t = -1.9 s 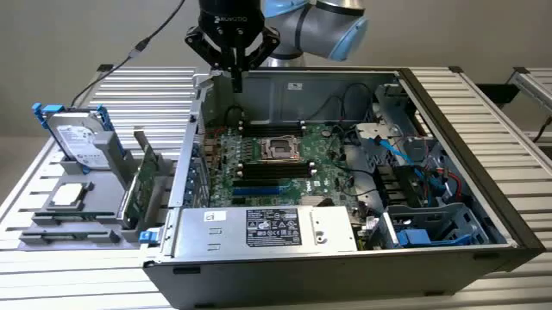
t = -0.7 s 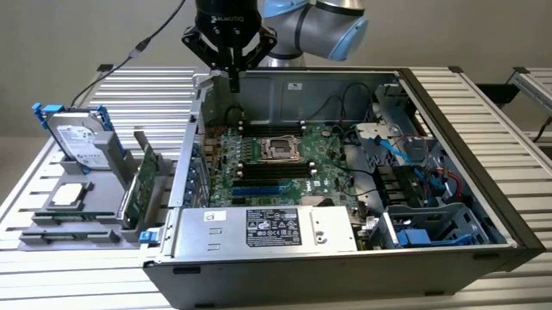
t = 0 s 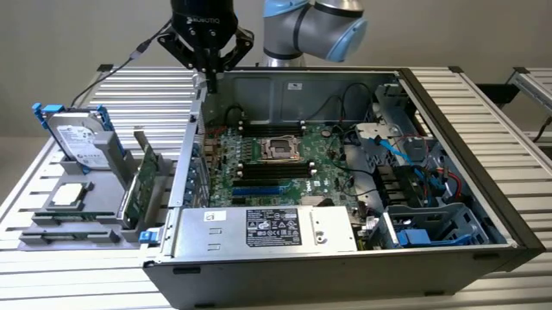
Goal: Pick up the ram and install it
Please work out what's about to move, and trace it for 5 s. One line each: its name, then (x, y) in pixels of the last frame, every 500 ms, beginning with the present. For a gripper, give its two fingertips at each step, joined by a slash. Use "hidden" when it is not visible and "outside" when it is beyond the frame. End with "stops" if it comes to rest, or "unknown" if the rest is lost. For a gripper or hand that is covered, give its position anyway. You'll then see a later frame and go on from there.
gripper: (213, 90)/(213, 90) (197, 92)/(196, 92) (182, 94)/(182, 94) (167, 95)/(167, 95) (152, 96)/(152, 96) (137, 97)/(137, 97) (122, 98)/(122, 98) (107, 101)/(106, 101) (93, 105)/(92, 105) (84, 112)/(83, 112) (75, 120)/(75, 120)

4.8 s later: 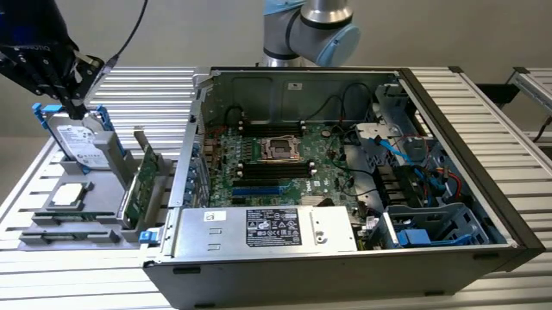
gripper: (78, 117)/(78, 117) (71, 124)/(70, 124) (64, 132)/(63, 132) (57, 138)/(57, 138) (54, 144)/(54, 144) (53, 146)/(53, 146) (52, 148)/(51, 148) stops

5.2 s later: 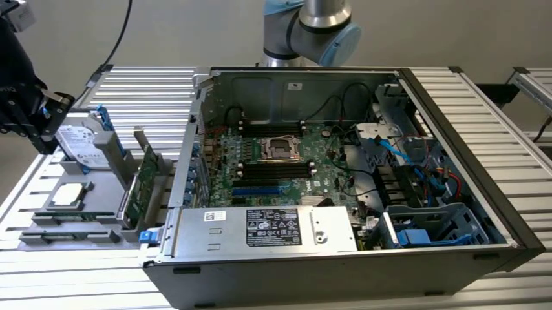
gripper: (49, 151)/(49, 151) (49, 151)/(48, 151) (49, 152)/(49, 152) (49, 154)/(49, 154) (49, 155)/(49, 155) (49, 157)/(49, 157) (49, 159)/(49, 159) (50, 160)/(49, 160) (50, 162)/(50, 162) stops

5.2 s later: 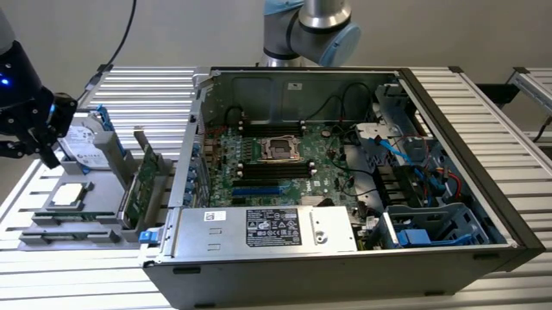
gripper: (51, 166)/(51, 166) (52, 167)/(52, 168) (53, 169)/(52, 169) (53, 170)/(53, 170) (54, 170)/(54, 171) (55, 171)/(55, 171) (55, 172)/(55, 172) (55, 172)/(55, 173) (55, 172)/(54, 173) (56, 170)/(52, 177) (55, 176)/(48, 187)

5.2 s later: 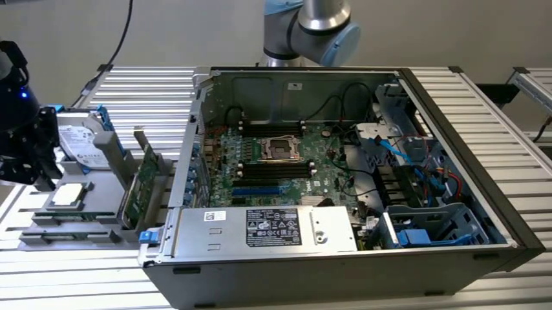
gripper: (53, 181)/(47, 192) (51, 194)/(44, 205) (52, 201)/(45, 212) (55, 205)/(48, 216) (57, 209)/(51, 220) (60, 213)/(54, 224) (62, 217)/(57, 228) (65, 221)/(60, 232) (68, 224)/(62, 235) (70, 227)/(66, 238) (73, 229)/(69, 241)

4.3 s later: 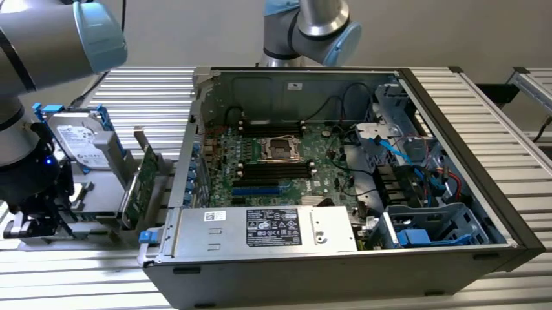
gripper: (69, 225)/(64, 237) (72, 228)/(67, 240) (75, 231)/(70, 242) (76, 233)/(72, 244) (76, 233)/(72, 244) (77, 233)/(72, 244) (76, 233)/(72, 243) stops

